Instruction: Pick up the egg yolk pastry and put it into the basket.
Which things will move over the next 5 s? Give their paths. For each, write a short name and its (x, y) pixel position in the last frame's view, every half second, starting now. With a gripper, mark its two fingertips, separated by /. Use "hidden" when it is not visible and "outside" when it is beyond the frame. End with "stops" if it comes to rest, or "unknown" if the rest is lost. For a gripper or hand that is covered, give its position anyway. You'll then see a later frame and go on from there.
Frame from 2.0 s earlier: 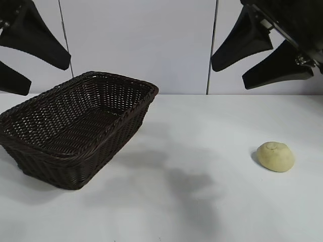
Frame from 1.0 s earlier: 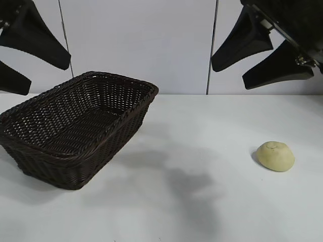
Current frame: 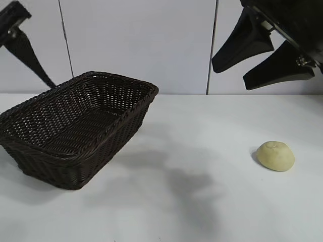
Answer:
dark wicker basket: (77, 128) (77, 128) (78, 128) (84, 126) (96, 127) (106, 114) (119, 125) (122, 141) (123, 142) (124, 147) (125, 148)
left gripper: (55, 88)/(3, 139) (54, 124)/(12, 166) (56, 136)/(20, 172) (42, 144)/(27, 158) (42, 144)/(31, 152) (40, 124)/(28, 127) (48, 118)/(35, 122) (56, 131)/(43, 133) (58, 134)/(46, 135) (72, 128)/(36, 134) (65, 106)/(24, 116)

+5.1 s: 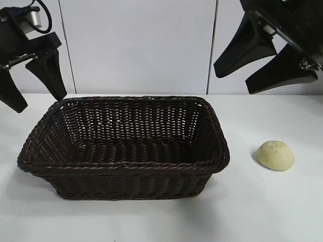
left gripper: (62, 99)/(21, 111) (19, 108)/(0, 112) (1, 110)/(0, 113) (0, 110)/(0, 114) outside outside outside outside outside outside outside
right gripper: (216, 72)/(248, 88) (216, 72)/(248, 88) (216, 72)/(248, 88) (216, 74)/(248, 90) (216, 75)/(248, 91) (216, 75)/(248, 92) (216, 75)/(248, 92) (217, 76)/(249, 92) (227, 84)/(260, 97) (236, 105)/(269, 116) (246, 126)/(278, 134)

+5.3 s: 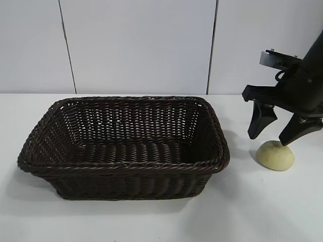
yellow egg yolk pastry: (276, 156) (276, 156) (276, 156) (276, 156) (275, 156) (281, 136) (286, 99) (215, 93) (147, 96) (133, 127) (136, 149)
right gripper: (251, 138)/(283, 144) (259, 146)/(291, 151) (271, 144)/(303, 146) (272, 139)/(304, 141) (273, 148)/(297, 148) (280, 135)/(297, 132) (287, 97)/(300, 94) (216, 92)/(228, 89) (148, 96)/(159, 91) (124, 119)/(145, 115) (112, 131)/(147, 129)

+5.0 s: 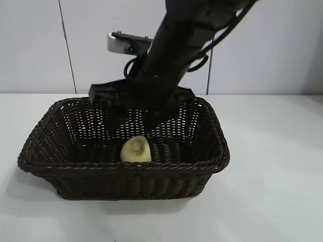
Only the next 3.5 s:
right gripper: (111, 132)/(147, 130) (177, 96)/(212, 96) (262, 91)/(298, 91) outside outside outside outside outside

